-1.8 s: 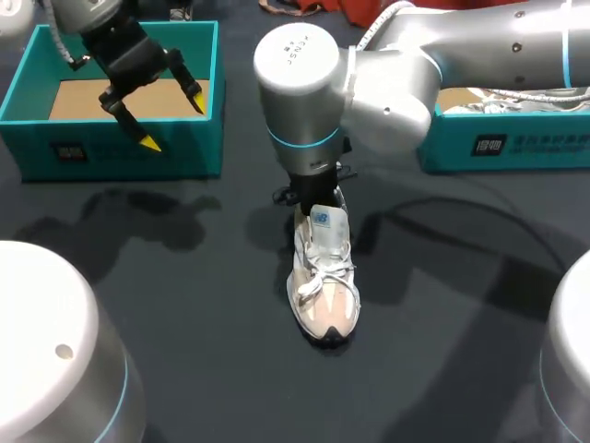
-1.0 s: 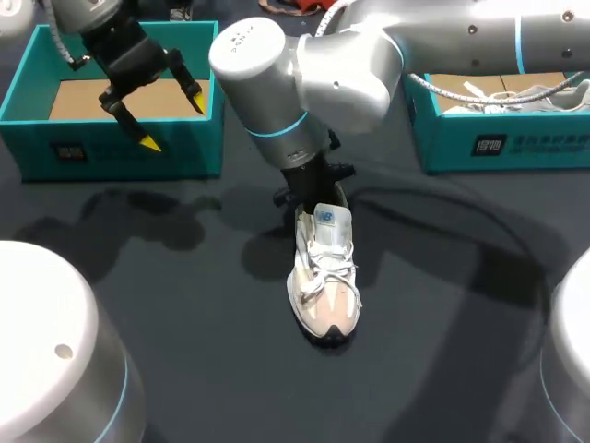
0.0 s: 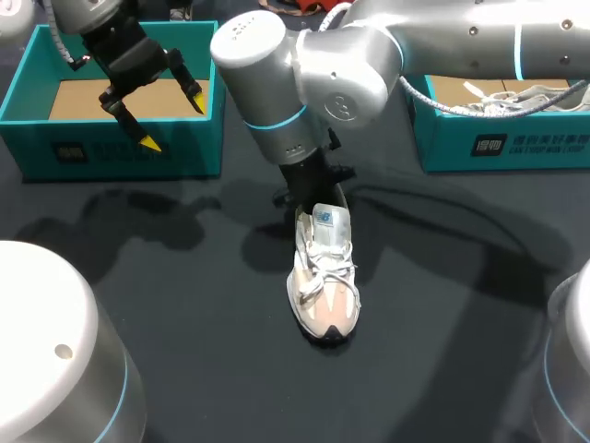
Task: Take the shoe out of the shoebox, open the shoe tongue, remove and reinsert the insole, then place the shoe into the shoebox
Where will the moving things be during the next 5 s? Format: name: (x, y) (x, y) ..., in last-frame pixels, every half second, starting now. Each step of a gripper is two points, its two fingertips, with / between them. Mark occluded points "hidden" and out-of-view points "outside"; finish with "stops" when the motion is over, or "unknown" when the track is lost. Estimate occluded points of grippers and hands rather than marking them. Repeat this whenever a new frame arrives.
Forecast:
robot's right gripper: (330, 228)/(330, 228) (326, 217)/(326, 217) (318, 222)/(335, 218) (306, 227)/(331, 221) (293, 230)/(340, 222) (293, 229)/(342, 219) (297, 227)/(348, 218) (314, 243)/(334, 241) (320, 237)/(336, 235) (316, 227)/(330, 224) (318, 243)/(331, 241)

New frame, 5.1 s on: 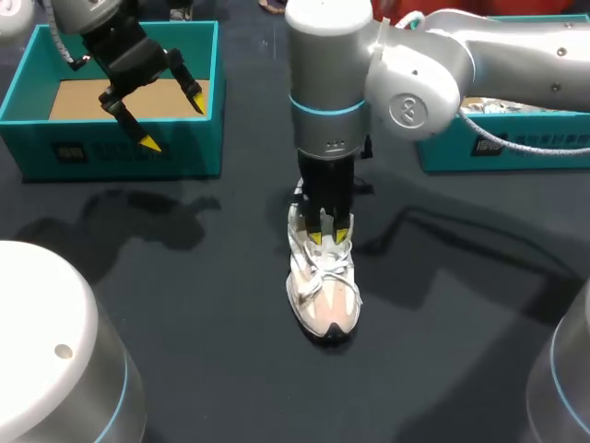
white and pink sneaker: (324, 262) (324, 262) (324, 262) (324, 262) (324, 262) (324, 262) (324, 262) (324, 260) (346, 239) (383, 206) (452, 132)
robot's right gripper: (319, 244)/(332, 242) (313, 214)/(327, 208) (320, 204)/(338, 182) (327, 210)/(332, 171) (323, 198)/(316, 160) (322, 201)/(317, 164) (317, 207)/(315, 172) (317, 202)/(317, 189) (325, 188)/(325, 182) (367, 146)/(367, 139) (431, 71)/(430, 64)

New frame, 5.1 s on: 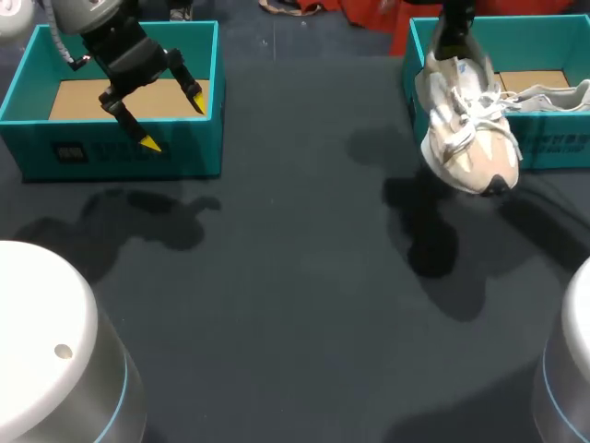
white and pink sneaker: (466, 117) (469, 108) (504, 59) (535, 36) (553, 21) (554, 17) (548, 13) (527, 5) (519, 12) (512, 32) (511, 36)
robot's right gripper: (444, 57)/(443, 51) (449, 50)/(448, 43) (484, 3)/outside outside outside outside outside outside outside (588, 16)/outside (587, 20)/outside

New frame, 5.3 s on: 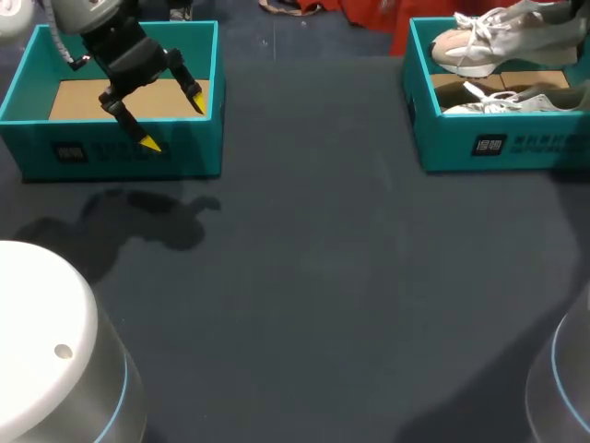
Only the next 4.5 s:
white and pink sneaker: (510, 39) (509, 51) (506, 65) (503, 70) stops
robot's left gripper: (198, 116)/(160, 149) (198, 116)/(160, 149) (198, 116)/(160, 149) (198, 116)/(160, 149) (198, 116)/(160, 149) (198, 116)/(160, 149) (203, 107)/(165, 142) (171, 74)/(148, 111) (131, 64)/(131, 98) (82, 57)/(104, 83)
robot's right gripper: (583, 31)/outside (579, 46)/(587, 44) (574, 62)/(582, 60) (566, 69)/(573, 68) (557, 78)/(568, 76) (551, 66)/(573, 63) (536, 47)/(580, 41) (525, 48)/(571, 41) (513, 61)/(560, 55) (512, 75)/(559, 69)

